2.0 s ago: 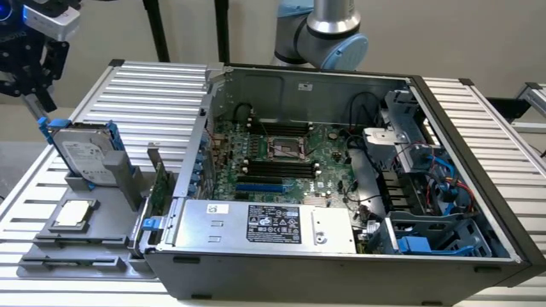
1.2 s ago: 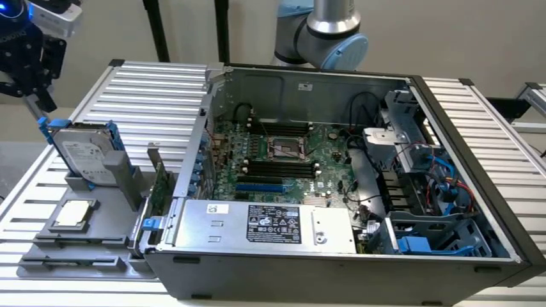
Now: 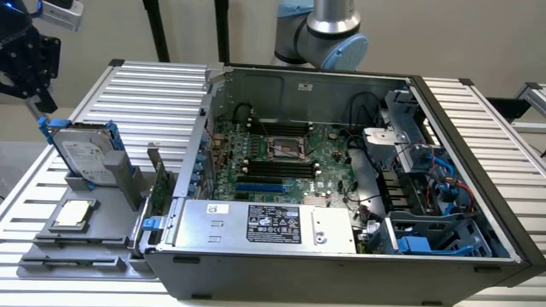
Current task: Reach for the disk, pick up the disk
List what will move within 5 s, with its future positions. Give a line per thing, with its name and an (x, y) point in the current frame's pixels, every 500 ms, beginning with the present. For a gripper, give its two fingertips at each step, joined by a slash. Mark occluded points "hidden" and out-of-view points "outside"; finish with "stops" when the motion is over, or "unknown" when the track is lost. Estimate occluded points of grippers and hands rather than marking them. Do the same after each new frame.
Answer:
gripper: (50, 110)/(50, 110) (50, 110)/(50, 110) (53, 108)/(48, 113) (57, 104)/(44, 117) (61, 105)/(46, 120) (64, 108)/(49, 123) (66, 112)/(52, 127) (68, 115)/(54, 130) (68, 117)/(55, 133) (71, 121)/(58, 136) (72, 124)/(60, 139)

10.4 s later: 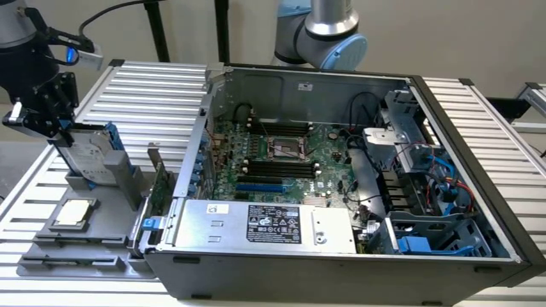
hard disk in blue caddy: (90, 155) (90, 155) (90, 155) (90, 155) (90, 155) (90, 154) (89, 153) (88, 150) (85, 144) (81, 135) (77, 124)
gripper: (74, 135)/(67, 145) (74, 136)/(67, 145) (74, 136)/(67, 145) (74, 136)/(68, 145) (74, 136)/(67, 145) (74, 136)/(67, 145) (73, 134)/(66, 144) (71, 130)/(64, 140) (67, 123)/(60, 132) (62, 113)/(55, 122) (57, 102)/(49, 111)

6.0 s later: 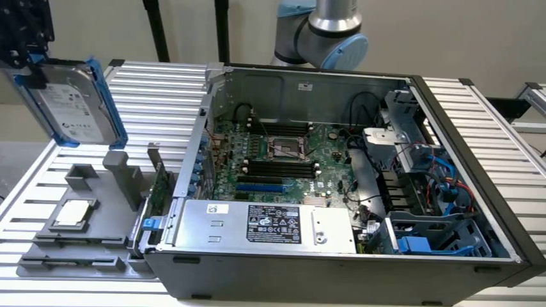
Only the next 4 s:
hard disk in blue caddy: (69, 103) (76, 90) (84, 78) (94, 68) (111, 64) (128, 60) (145, 55) (162, 52) (176, 51)
gripper: (50, 76)/(41, 85) (55, 62)/(46, 71) (64, 47)/(56, 56) (76, 37)/(68, 45) (90, 30)/(82, 38) (105, 25)/(98, 33) (122, 22)/(115, 30) (139, 21)/(133, 29) (157, 20)/(152, 28)

